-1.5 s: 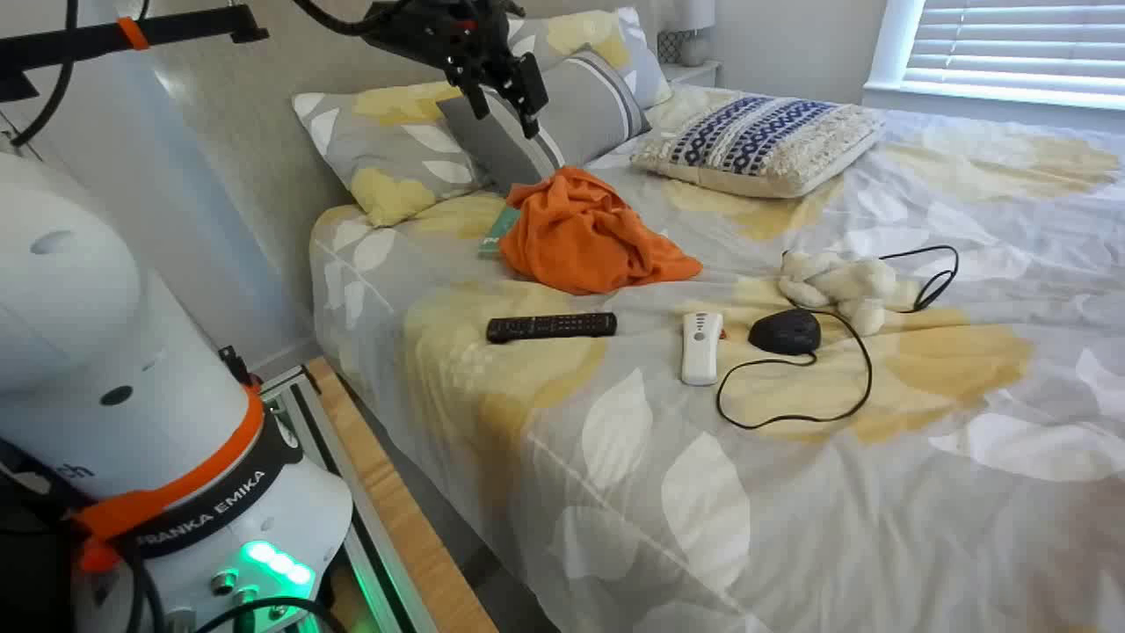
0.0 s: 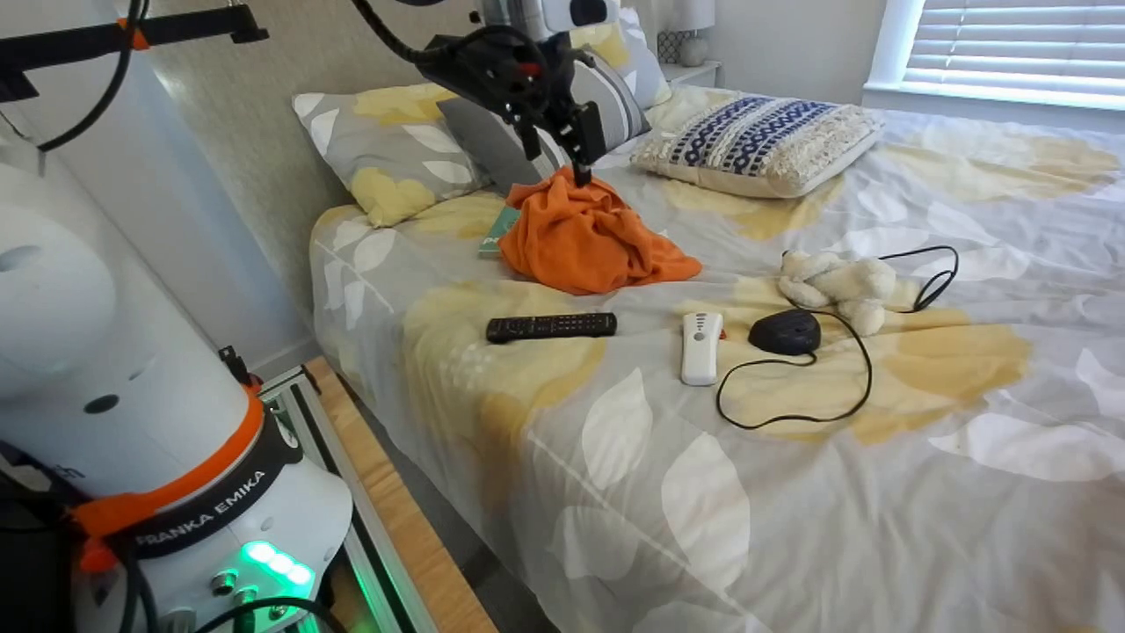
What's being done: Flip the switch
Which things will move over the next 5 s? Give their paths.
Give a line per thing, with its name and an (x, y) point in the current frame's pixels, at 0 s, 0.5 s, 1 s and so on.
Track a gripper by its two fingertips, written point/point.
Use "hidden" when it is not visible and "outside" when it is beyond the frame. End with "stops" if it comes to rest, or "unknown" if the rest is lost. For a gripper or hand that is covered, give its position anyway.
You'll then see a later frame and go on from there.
gripper: (583, 183)/(536, 160) (638, 244)/(589, 214) (674, 281)/(627, 244) (677, 296)/(634, 257) (678, 297)/(634, 258) (679, 312)/(651, 285) (679, 315)/(676, 311) (690, 330)/(690, 329) stops

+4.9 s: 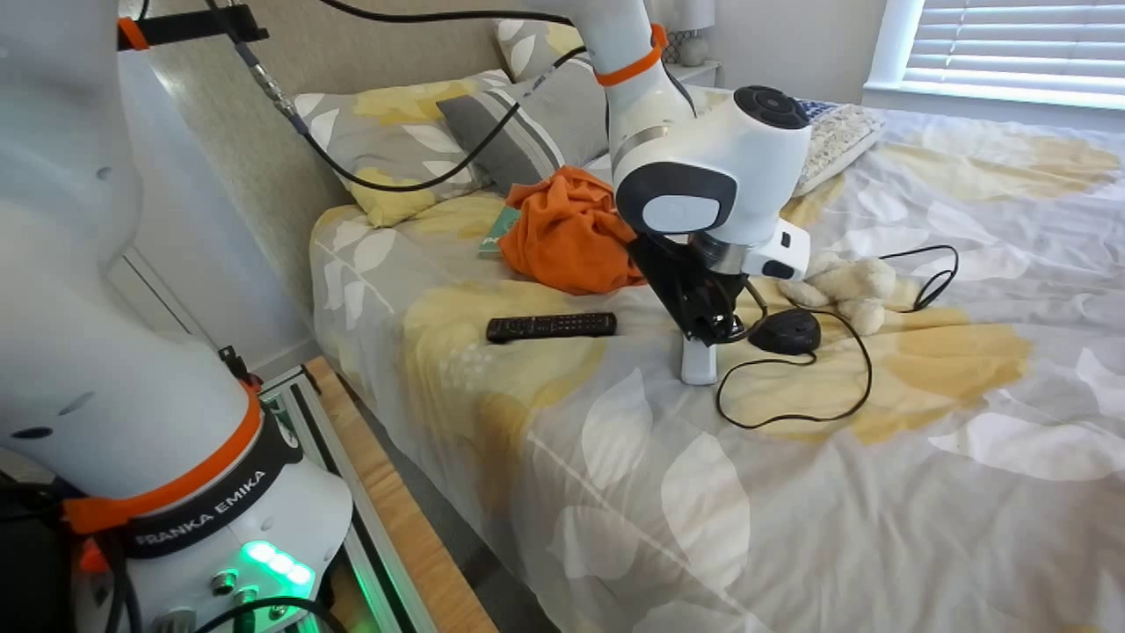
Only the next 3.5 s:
gripper: (695, 336)/(694, 336) (693, 338)/(693, 338) (699, 346)/(698, 345) (694, 334)/(694, 334) (683, 317)/(683, 317) (692, 324)/(683, 313) (719, 232)/(675, 213) (694, 161)/(637, 150)

